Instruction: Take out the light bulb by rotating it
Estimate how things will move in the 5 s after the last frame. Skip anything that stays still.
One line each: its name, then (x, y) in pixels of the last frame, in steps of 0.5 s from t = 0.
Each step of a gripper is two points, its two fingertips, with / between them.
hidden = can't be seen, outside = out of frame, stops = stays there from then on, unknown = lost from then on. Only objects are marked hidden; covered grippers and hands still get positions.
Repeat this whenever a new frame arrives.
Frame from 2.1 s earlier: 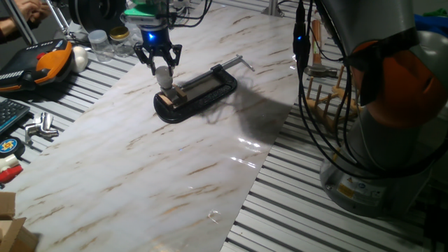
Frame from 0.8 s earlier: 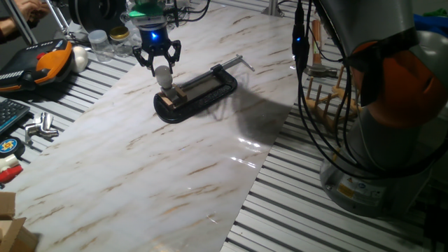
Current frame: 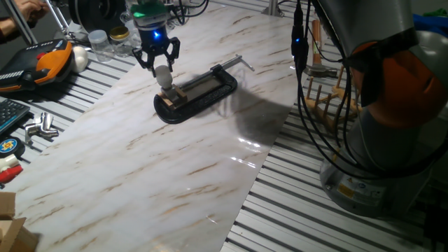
white light bulb: (164, 77) (164, 76) (163, 75) (158, 73) (150, 74) (144, 82) (142, 89) (142, 93) (141, 97) (140, 100) (144, 112)
gripper: (154, 74)/(168, 70) (155, 74)/(167, 69) (154, 73)/(166, 67) (148, 69)/(162, 64) (140, 69)/(154, 65) (134, 78)/(149, 75) (132, 85)/(147, 83) (131, 91)/(146, 89) (131, 92)/(146, 92) (130, 95)/(146, 95) (130, 94)/(146, 96)

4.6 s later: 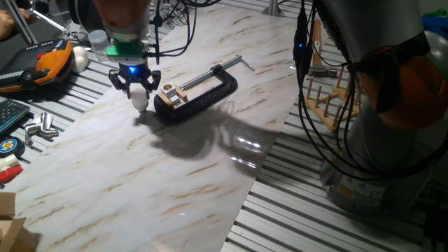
white light bulb: (140, 100) (145, 115) (150, 126) (156, 123) stops
gripper: (130, 95)/(146, 95) (130, 94)/(146, 96) (126, 92)/(149, 96) (130, 92)/(146, 93) (135, 86)/(141, 86) (140, 77)/(140, 77) (144, 70)/(144, 70) (149, 67)/(149, 67) (153, 64)/(153, 64) stops

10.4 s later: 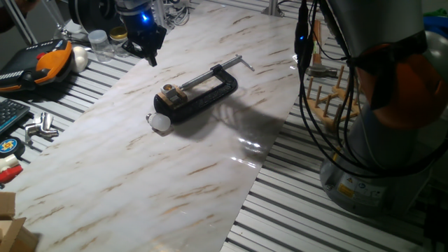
gripper: (152, 63)/(152, 63) (152, 62)/(152, 62) (151, 62)/(151, 62) (150, 64)/(150, 64) (151, 66)/(151, 66) (155, 67)/(155, 67) (156, 70)/(156, 70) (156, 70)/(156, 70) (156, 70)/(156, 70) (160, 69)/(160, 69) (171, 75)/(171, 75)

